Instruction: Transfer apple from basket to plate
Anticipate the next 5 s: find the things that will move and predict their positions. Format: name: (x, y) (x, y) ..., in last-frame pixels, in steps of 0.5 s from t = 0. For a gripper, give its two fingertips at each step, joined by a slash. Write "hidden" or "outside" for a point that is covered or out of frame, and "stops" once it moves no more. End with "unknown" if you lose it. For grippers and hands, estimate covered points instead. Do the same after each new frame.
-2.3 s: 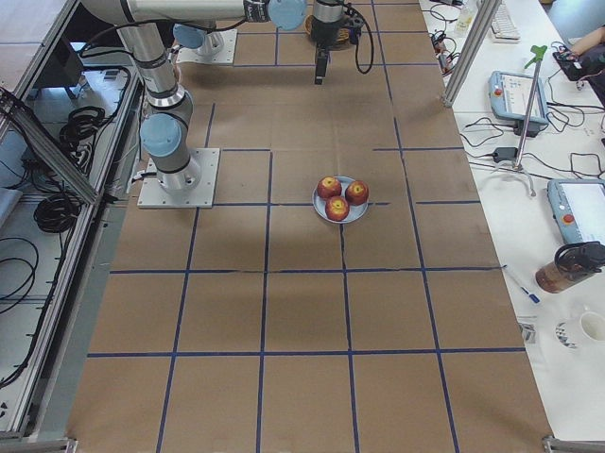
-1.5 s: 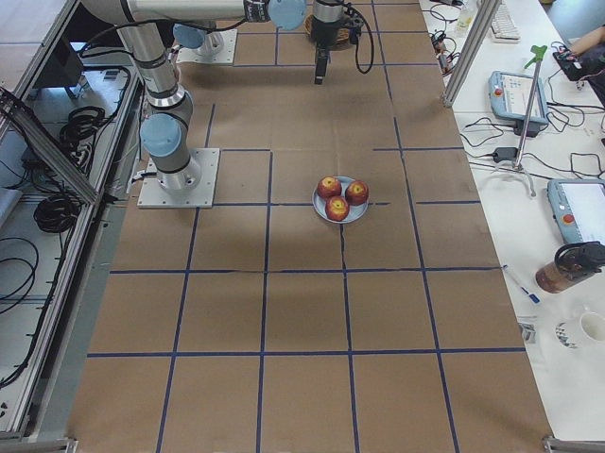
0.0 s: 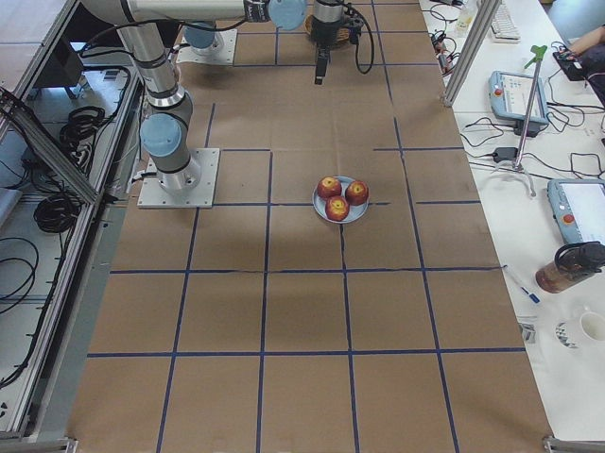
right gripper: (324, 19)/(324, 11) (324, 25)/(324, 17) (323, 30)/(323, 22) (323, 29)/(323, 21) (323, 29)/(323, 21) (325, 30)/(325, 22) (329, 33)/(329, 25) (332, 35)/(332, 28) (333, 61)/(334, 52) (334, 94)/(335, 84) (333, 98)/(334, 88)

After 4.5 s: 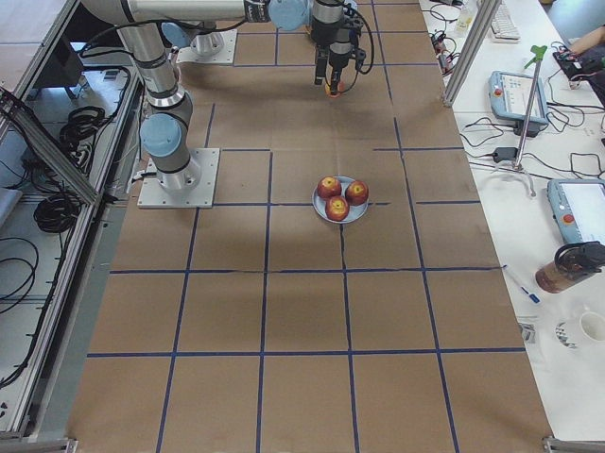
left gripper: (319, 84)/(319, 76) (319, 85)/(319, 76) (319, 85)/(319, 76) (319, 85)/(319, 76) (320, 85)/(320, 76) (320, 84)/(320, 76) (320, 83)/(320, 75) (323, 79)/(323, 71) (328, 78)/(328, 69) (333, 76)/(333, 67) (334, 82)/(334, 72)
right gripper: (334, 94)/(335, 84) (333, 98)/(334, 88) (332, 101)/(334, 90) (331, 102)/(334, 90) (331, 85)/(334, 73) (332, 51)/(333, 41) (333, 24)/(333, 15) outside outside outside outside

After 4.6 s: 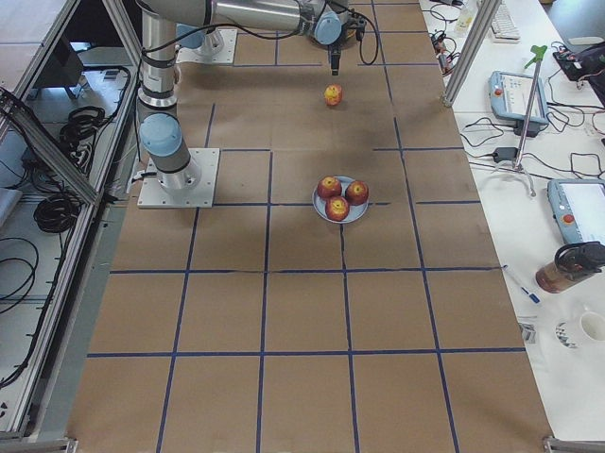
red-yellow apple: (333, 94) (333, 94) (333, 94) (333, 94) (337, 89) (342, 85) (345, 91) (343, 138) (343, 169) (344, 180) (344, 185)
left gripper: (335, 76)/(335, 66) (334, 85)/(334, 75) (334, 94)/(333, 84) (334, 102)/(333, 91) (339, 98)/(338, 87) (343, 93)/(342, 82) (347, 98)/(346, 88) (347, 147)/(345, 136) (347, 178)/(345, 166) (348, 189)/(345, 177) (348, 194)/(345, 181)

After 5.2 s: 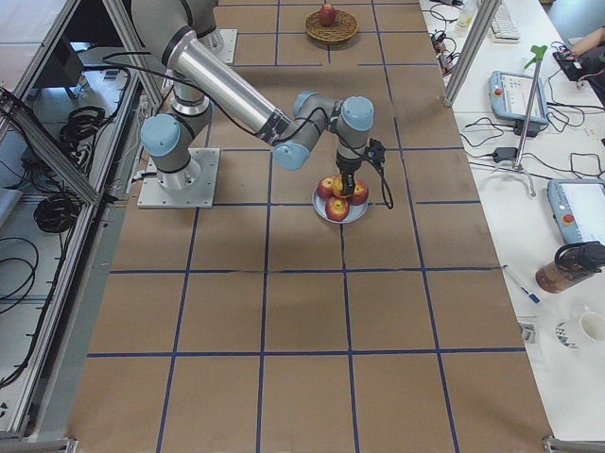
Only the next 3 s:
left gripper: (348, 195)/(345, 182) (345, 165)/(343, 152) (343, 134)/(340, 122) (339, 106)/(338, 93) (331, 94)/(330, 84) (322, 84)/(322, 75) (323, 84)/(323, 75)

